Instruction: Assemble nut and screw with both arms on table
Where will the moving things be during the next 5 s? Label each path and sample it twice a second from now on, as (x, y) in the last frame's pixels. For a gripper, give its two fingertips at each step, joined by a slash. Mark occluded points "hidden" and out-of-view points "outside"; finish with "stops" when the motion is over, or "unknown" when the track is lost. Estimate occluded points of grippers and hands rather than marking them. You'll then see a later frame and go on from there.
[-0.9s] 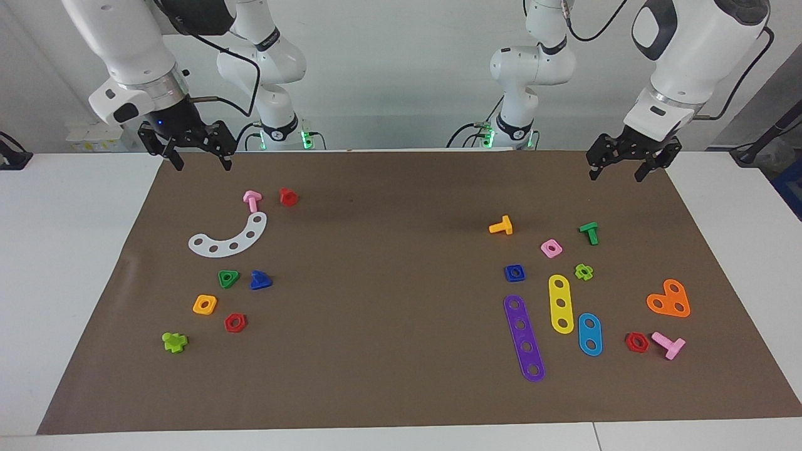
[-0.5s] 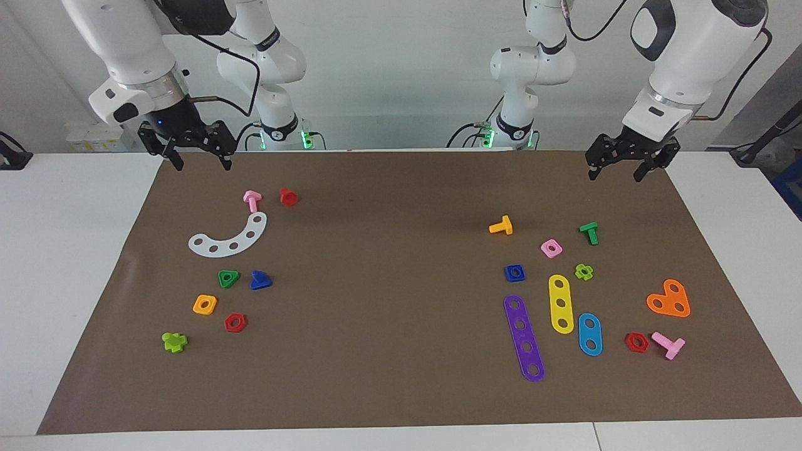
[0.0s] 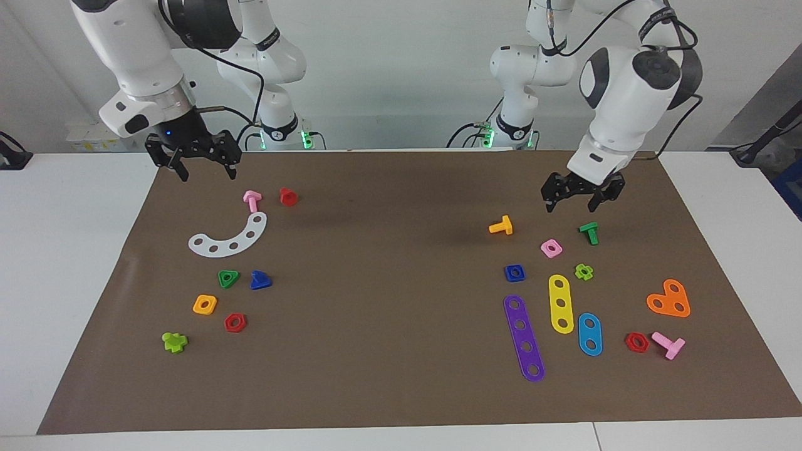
blue triangular-head screw: (261, 281) (261, 281) (261, 281) (261, 281) (261, 281) (263, 284) (349, 271) (411, 269) (431, 273) stops
blue square nut: (514, 273) (514, 273) (514, 273) (514, 273) (518, 273) (519, 273) (531, 270) (546, 265) stops
robot's left gripper: (554, 208)/(593, 208) (529, 258)/(562, 255) (509, 280)/(538, 277) (509, 282)/(533, 279) (510, 281)/(529, 278) (512, 280)/(528, 277) (522, 274)/(539, 272) (542, 269)/(560, 266) (541, 267)/(558, 264) (536, 267)/(553, 264) (532, 267)/(549, 264)
robot's right gripper: (187, 179)/(232, 177) (227, 247)/(266, 238) (241, 278)/(273, 269) (249, 285)/(271, 279) (257, 285)/(264, 283) (270, 290)/(277, 289) (364, 271)/(371, 270) (415, 272)/(422, 271) (431, 278)/(438, 277) (429, 279)/(434, 278) (406, 279)/(439, 276)

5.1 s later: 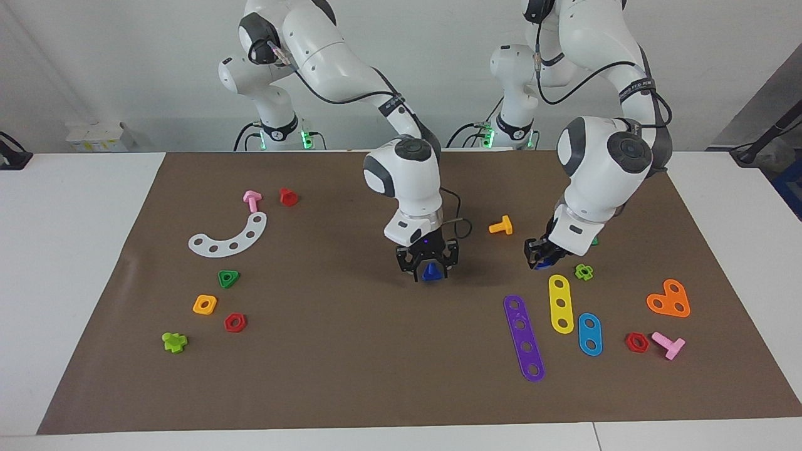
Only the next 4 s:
blue square nut: (543, 263) (474, 268) (450, 272) (437, 268) stops
robot's left gripper: (527, 267)/(544, 265) (461, 272)/(477, 269) (440, 278)/(456, 274) (431, 275)/(448, 271) (428, 272)/(444, 269) (427, 272)/(443, 269) (423, 276)/(446, 271) (446, 274)/(479, 265) (546, 242)/(583, 239)
robot's right gripper: (385, 275)/(423, 273) (272, 252)/(316, 254) (193, 191)/(240, 192) (163, 155)/(210, 158) (171, 158)/(217, 161) stops

